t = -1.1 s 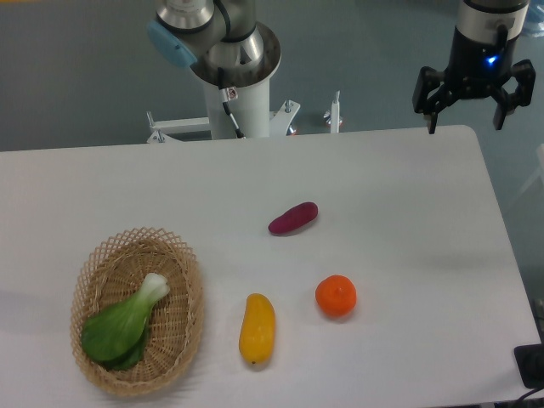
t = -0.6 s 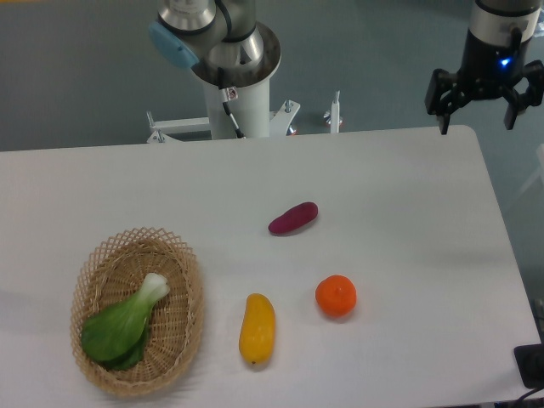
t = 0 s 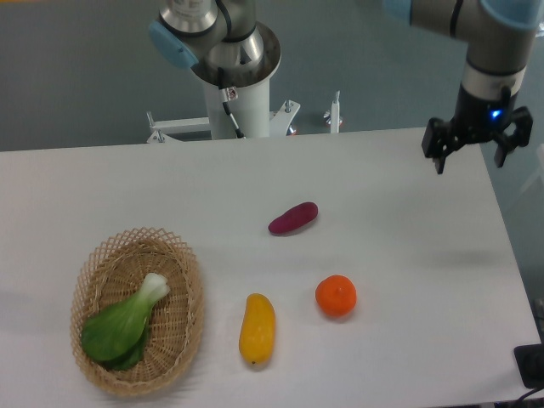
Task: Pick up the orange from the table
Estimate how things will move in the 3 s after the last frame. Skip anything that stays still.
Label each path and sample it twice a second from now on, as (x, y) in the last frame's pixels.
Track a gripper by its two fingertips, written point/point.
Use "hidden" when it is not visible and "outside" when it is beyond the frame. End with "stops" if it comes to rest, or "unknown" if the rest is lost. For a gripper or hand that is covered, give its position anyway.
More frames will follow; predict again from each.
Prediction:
orange: (336, 296) (336, 296) (336, 296) (336, 296) (338, 296) (344, 293) (388, 261)
gripper: (498, 158)/(443, 164) (450, 216)/(402, 225) (388, 276)/(342, 286) (361, 289)/(317, 299) (362, 291)/(319, 301) (358, 292)/(331, 299) (400, 268)/(370, 274)

